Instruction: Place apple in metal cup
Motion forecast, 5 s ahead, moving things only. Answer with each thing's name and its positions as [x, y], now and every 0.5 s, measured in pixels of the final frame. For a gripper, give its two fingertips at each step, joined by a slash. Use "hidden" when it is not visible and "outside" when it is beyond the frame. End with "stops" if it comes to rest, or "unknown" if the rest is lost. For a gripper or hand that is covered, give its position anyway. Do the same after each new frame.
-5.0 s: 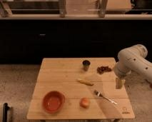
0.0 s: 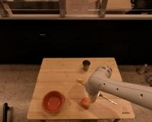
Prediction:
red apple: [85, 103] [85, 103] [85, 103] [85, 103] [85, 103] [80, 101] stops
robot's right gripper: [91, 100]/[82, 83] [90, 100]/[81, 84] [88, 101]/[79, 85] [88, 100]/[79, 85] [88, 99]/[79, 85] [88, 100]/[79, 85] [88, 101]/[79, 86] [86, 103]/[75, 89] [86, 106]/[75, 92] [86, 107]/[76, 92] [85, 108]/[76, 92]

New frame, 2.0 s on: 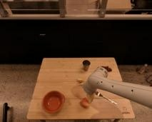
red apple: [85, 103] [80, 101] [81, 101] [81, 101] [80, 101] [80, 101] [80, 101] [79, 98] [79, 96] [79, 93] [78, 90]
robot's right gripper: [88, 99]/[79, 85] [88, 100]/[79, 85] [88, 101]/[79, 86] [86, 103]/[75, 89] [86, 106]/[75, 92] [86, 107]/[76, 92] [85, 108]/[76, 92] [83, 104]/[78, 95] [81, 99]/[80, 97] [81, 95]/[81, 94] [82, 93]/[80, 90]

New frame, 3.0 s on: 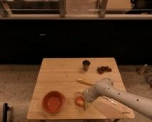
red apple: [80, 101] [79, 98] [79, 96] [79, 93] [78, 90] [78, 88] [77, 85] [77, 82] [77, 79] [76, 77] [76, 74]
robot's right gripper: [85, 108]/[76, 92] [83, 104]/[78, 95] [81, 99]/[80, 97] [81, 95]/[81, 94] [82, 93]/[80, 90] [82, 92]/[79, 87] [82, 89]/[79, 84] [82, 82]/[81, 80] [82, 78]/[81, 76] [80, 75]/[79, 74] [77, 73]/[76, 72]

